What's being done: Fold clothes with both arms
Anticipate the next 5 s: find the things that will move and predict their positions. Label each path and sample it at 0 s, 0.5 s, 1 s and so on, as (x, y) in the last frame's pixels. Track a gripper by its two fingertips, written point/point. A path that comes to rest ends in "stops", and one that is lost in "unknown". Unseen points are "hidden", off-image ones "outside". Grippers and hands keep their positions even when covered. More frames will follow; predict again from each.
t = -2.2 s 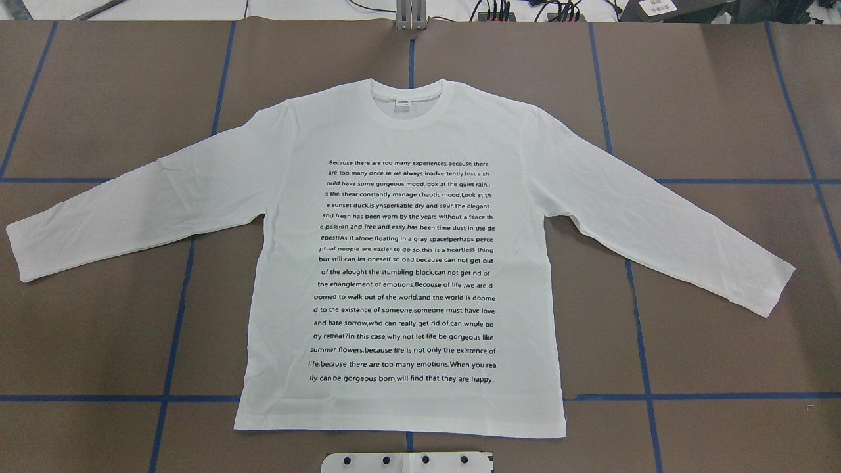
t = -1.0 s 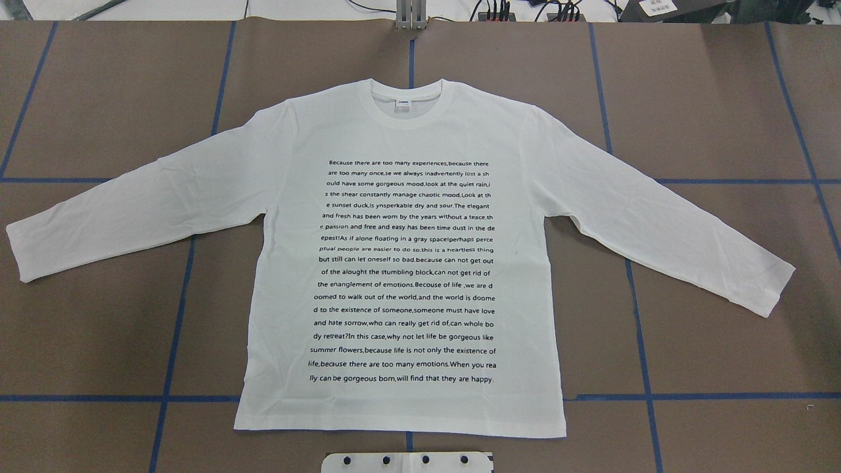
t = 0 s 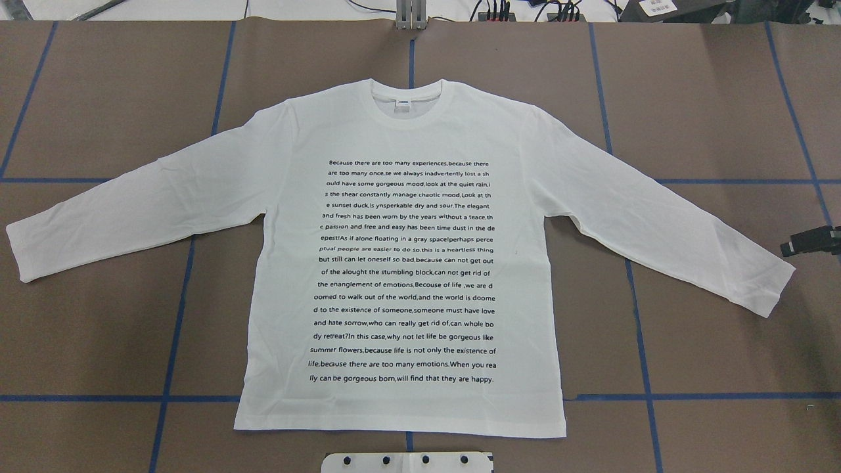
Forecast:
white long-sleeve printed shirt: (401, 250) (401, 250) (401, 250) (401, 250) (400, 250) (399, 250) (395, 249) (387, 248) (379, 249) (373, 252) (372, 253)
robot's right gripper: (786, 251)/(831, 249) (764, 267)/(809, 264) (759, 279)/(802, 276) (765, 285)/(801, 282) (763, 283)/(783, 281) (763, 269)/(764, 269) (728, 223)/(729, 223) (617, 152)/(618, 152) (487, 113)/(488, 113) (367, 128)/(368, 128) (313, 177)/(314, 177)

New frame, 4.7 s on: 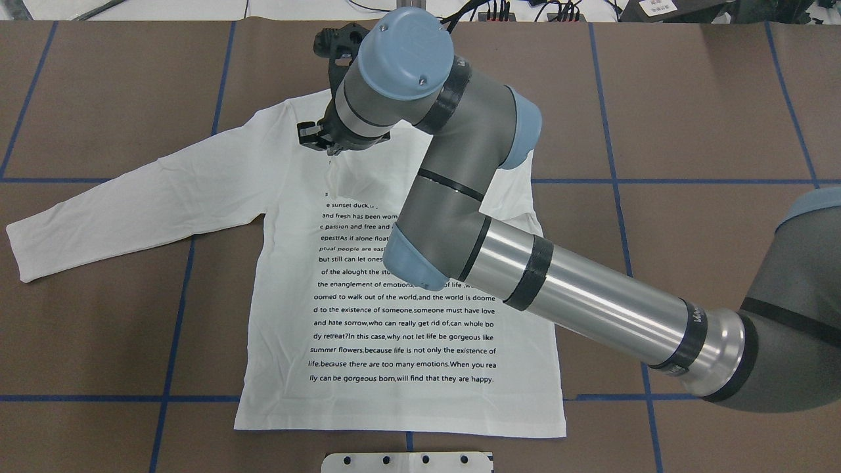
robot's left gripper: outside outside outside outside outside outside outside outside outside outside/(24, 230) outside/(34, 228)
robot's right gripper: (331, 151)/(332, 151) (306, 197)/(307, 196) (303, 231)/(304, 230) (302, 242)/(302, 241) (308, 223)/(309, 223) (303, 218)/(305, 218) (277, 216)/(313, 212) (309, 207)/(362, 206) (432, 185)/(488, 182) (527, 182)/(585, 179) (560, 196)/(618, 191)

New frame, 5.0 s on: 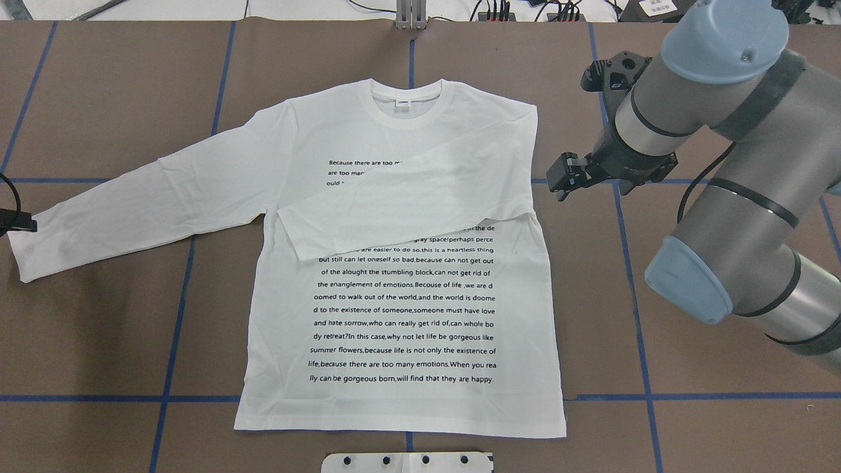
robot's left gripper: outside/(34, 228) outside/(40, 234) outside/(44, 240) outside/(40, 243) (6, 246)/(37, 244) (8, 245)/(37, 243) (7, 246)/(36, 243) (6, 246)/(33, 244) (15, 245)/(27, 244) (21, 244)/(22, 244) (46, 232)/(47, 232)

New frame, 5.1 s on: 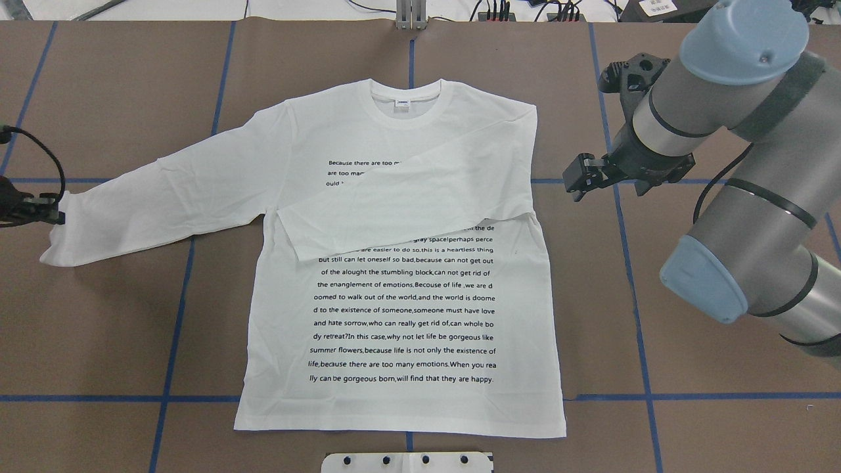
white long-sleeve printed shirt: (376, 254) (386, 254) (393, 255) (404, 260) stops
robot's left gripper: (60, 220)/(62, 220) (148, 154)/(149, 153) (273, 161)/(274, 161) (379, 166)/(381, 165) (441, 172)/(443, 171) (470, 187)/(471, 186) (486, 226)/(487, 225) (491, 237)/(493, 236) (499, 235)/(500, 234) (507, 224)/(508, 223) (506, 217)/(508, 216)
robot's right gripper: (576, 197)/(634, 191) (595, 200)/(653, 196) (604, 204)/(662, 199) (606, 205)/(664, 201) (609, 208)/(667, 203) (611, 208)/(669, 204) (616, 209)/(673, 205) (648, 208)/(704, 201) (668, 203)/(724, 195) stops

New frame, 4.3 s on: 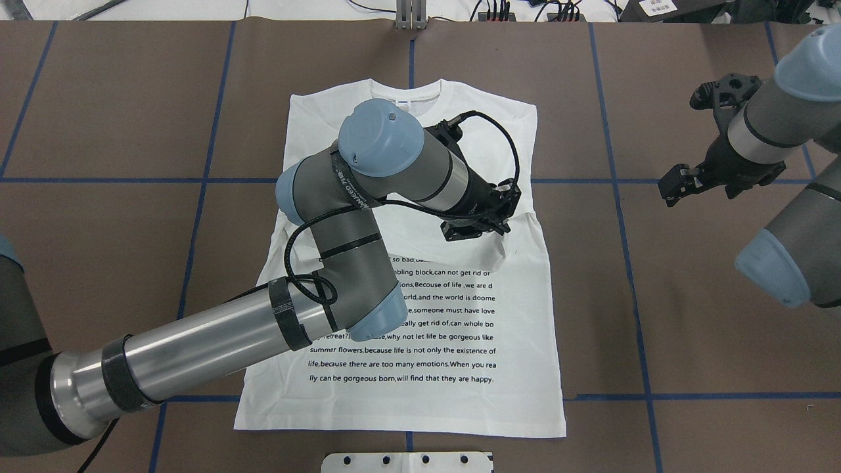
robot's left gripper: (504, 229)/(505, 228) (507, 218)/(508, 217) (505, 215)/(507, 213) (485, 225)/(521, 201) (435, 236)/(478, 213) (339, 248)/(384, 231) (288, 257)/(337, 242) stops
robot's right gripper: (669, 202)/(725, 194) (672, 201)/(727, 193) (672, 201)/(728, 193) (670, 199)/(726, 192) (654, 204)/(711, 199) (590, 247)/(645, 248) (549, 326)/(602, 331) (542, 393)/(595, 397) (540, 415)/(586, 417) (534, 427)/(569, 429) (537, 427)/(560, 429)

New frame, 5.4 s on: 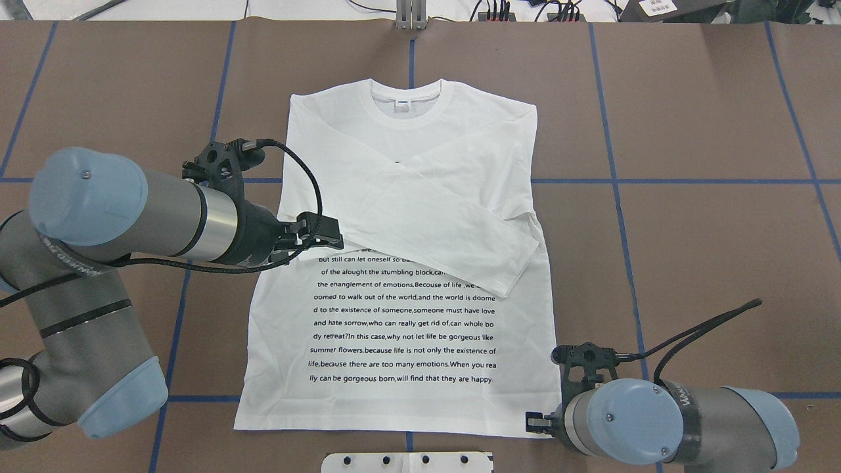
robot's left gripper: (291, 256)/(340, 242) (291, 256)/(341, 242) (291, 256)/(340, 242) (269, 289)/(318, 275) (241, 383)/(292, 366) (230, 413)/(280, 396) (231, 426)/(273, 412) (230, 427)/(269, 415) (231, 427)/(264, 417) (240, 425)/(258, 420) (251, 423)/(254, 422)
robot's right gripper: (545, 426)/(570, 428) (548, 427)/(569, 429) (555, 429)/(557, 429) (547, 420)/(549, 420) (545, 406)/(548, 407) (548, 400)/(550, 400) (547, 397)/(550, 397) stops

